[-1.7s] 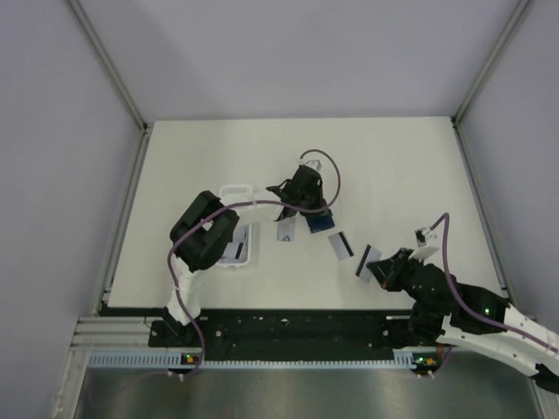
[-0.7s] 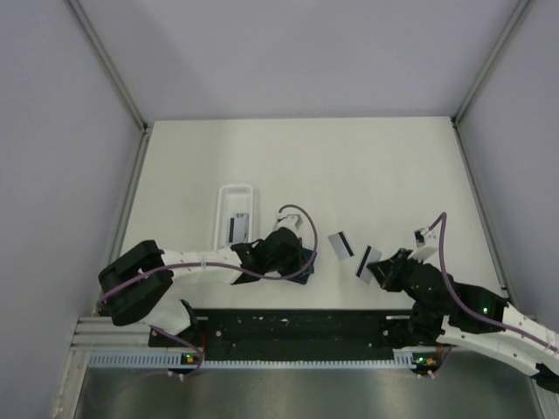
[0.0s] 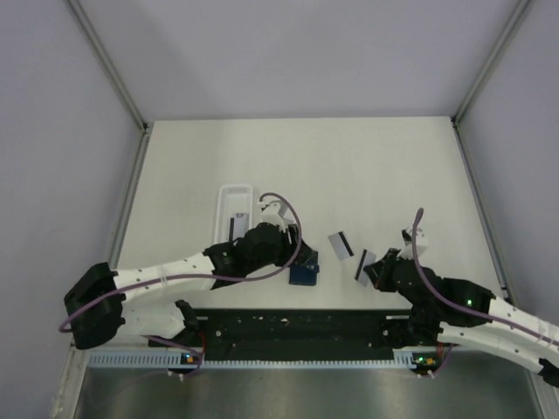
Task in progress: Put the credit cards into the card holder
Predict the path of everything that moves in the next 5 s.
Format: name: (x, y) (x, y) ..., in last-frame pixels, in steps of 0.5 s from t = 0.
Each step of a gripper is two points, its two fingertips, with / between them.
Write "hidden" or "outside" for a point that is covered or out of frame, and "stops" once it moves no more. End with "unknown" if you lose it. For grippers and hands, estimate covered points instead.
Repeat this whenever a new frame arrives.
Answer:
grey card with black stripe: (366, 267) (346, 263) (327, 260) (310, 257) (313, 257) (318, 260) (324, 264) (329, 268) (328, 270) (324, 269) (319, 267)
robot's left gripper: (299, 252)/(313, 253) (278, 268)/(286, 269) (283, 269)/(291, 270) (291, 268)/(294, 268) (302, 271)/(302, 271) (305, 270)/(305, 270) (304, 268)/(304, 268) (299, 270)/(299, 270) (290, 268)/(290, 268) stops
robot's right gripper: (365, 267)/(365, 267) (326, 259)/(326, 259) (310, 254)/(310, 254) (309, 256)/(309, 256) (313, 255)/(313, 255) (325, 255)/(325, 255) (335, 263)/(335, 263) (330, 267)/(330, 267) (328, 268)/(328, 268) (324, 268)/(324, 268) (316, 265)/(316, 265)

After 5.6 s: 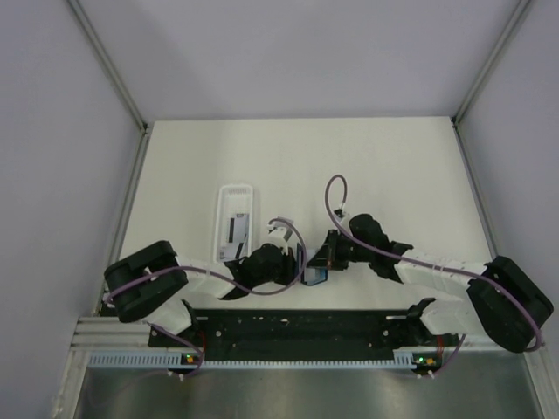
grey card with black stripe: (311, 264) (308, 265) (315, 262) (315, 262) (315, 262) (315, 262) (314, 262) (314, 261) (318, 264) (327, 270) (331, 269)
robot's left gripper: (304, 273)/(304, 273) (292, 278)/(292, 278) (277, 271)/(277, 271) (309, 282)/(309, 282) (315, 285)/(315, 285) (294, 266)/(294, 266) (282, 258)/(282, 258) (298, 258)/(298, 258) stops
robot's right gripper: (308, 266)/(308, 266) (307, 268)/(307, 268) (306, 267)/(306, 267) (306, 267)/(306, 267) (304, 266)/(304, 266) (304, 266)/(304, 266) (305, 266)/(305, 266) (305, 266)/(305, 266) (312, 264)/(312, 264) (328, 271)/(328, 271) (331, 271)/(331, 271)

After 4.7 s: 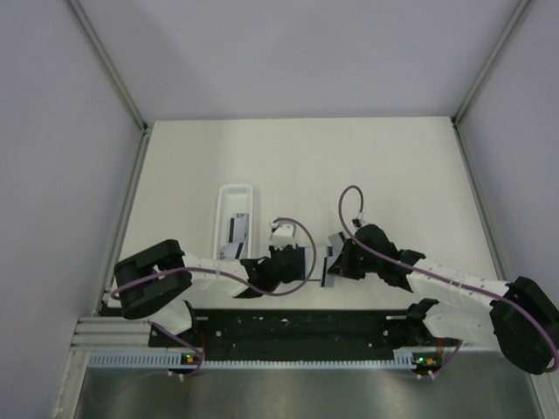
blue card holder: (304, 264) (305, 264) (308, 263) (309, 262) (309, 261) (309, 262) (311, 262) (316, 262) (314, 262) (308, 266) (308, 266)
grey card with black stripe: (328, 271) (332, 268) (337, 263) (337, 259) (332, 254) (326, 256) (330, 251) (340, 257) (339, 259) (336, 266) (335, 266)
robot's left gripper: (299, 262)/(299, 262) (299, 263)/(299, 263) (299, 263)/(299, 263) (300, 263)/(300, 263) (300, 264)/(300, 264) (301, 264)/(301, 264) (301, 264)/(301, 264) (301, 264)/(301, 264) (300, 262)/(300, 262) (301, 251)/(301, 251) (331, 255)/(331, 255)
robot's right gripper: (329, 271)/(329, 271) (331, 272)/(331, 272) (338, 261)/(338, 261) (338, 259)/(338, 259) (331, 251)/(331, 251) (326, 255)/(326, 255) (330, 249)/(330, 249) (341, 255)/(341, 255) (341, 258)/(341, 258) (337, 266)/(337, 266) (336, 266)/(336, 266)

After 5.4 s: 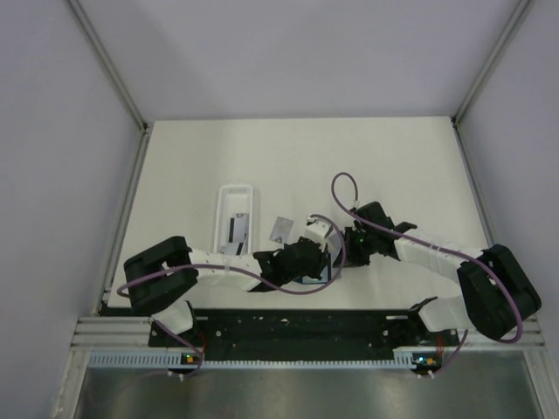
robot's left gripper: (327, 261)/(327, 261) (323, 263)/(323, 263) (315, 263)/(315, 263) (304, 265)/(304, 265) (281, 260)/(281, 260) (319, 247)/(319, 247) (329, 264)/(329, 264) (322, 266)/(322, 266) (318, 265)/(318, 265) (315, 267)/(315, 267) (312, 268)/(312, 268)

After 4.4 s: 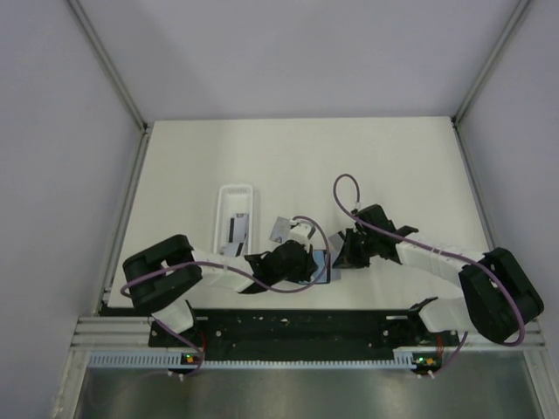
robot's left gripper: (315, 267)/(315, 267) (312, 268)/(312, 268) (310, 270)/(310, 270) (306, 272)/(306, 272) (304, 273)/(304, 273) stops
robot's right gripper: (336, 266)/(336, 266) (336, 266)/(336, 266) (339, 269)/(339, 269) (342, 269)/(342, 269) (337, 261)/(337, 261) (336, 257)/(336, 257) (331, 256)/(331, 256) (327, 258)/(327, 258) (323, 261)/(323, 261) stops

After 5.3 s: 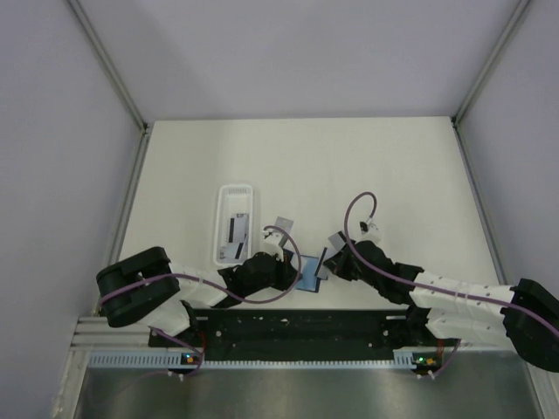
blue card holder: (299, 271) (299, 271) (299, 271) (296, 273) (289, 275) (288, 275) (285, 275) (283, 275) (281, 275) (280, 274) (284, 276)
grey card with black stripe: (325, 264) (325, 264) (323, 264) (318, 266) (309, 267) (301, 266) (294, 265) (287, 265) (286, 267) (286, 270) (292, 271)
robot's left gripper: (300, 275)/(300, 275) (300, 276)/(300, 276) (300, 276)/(300, 276) (297, 277)/(297, 277) (291, 278)/(291, 278) (289, 269)/(289, 269) (283, 266)/(283, 266) (281, 267)/(281, 267) (277, 272)/(277, 272) (268, 263)/(268, 263) (273, 270)/(273, 270)
robot's right gripper: (325, 263)/(325, 263) (326, 264)/(326, 264) (323, 263)/(323, 263) (317, 264)/(317, 264) (309, 266)/(309, 266) (302, 264)/(302, 264) (293, 262)/(293, 262) (283, 263)/(283, 263) (283, 266)/(283, 266) (287, 269)/(287, 269) (293, 271)/(293, 271)

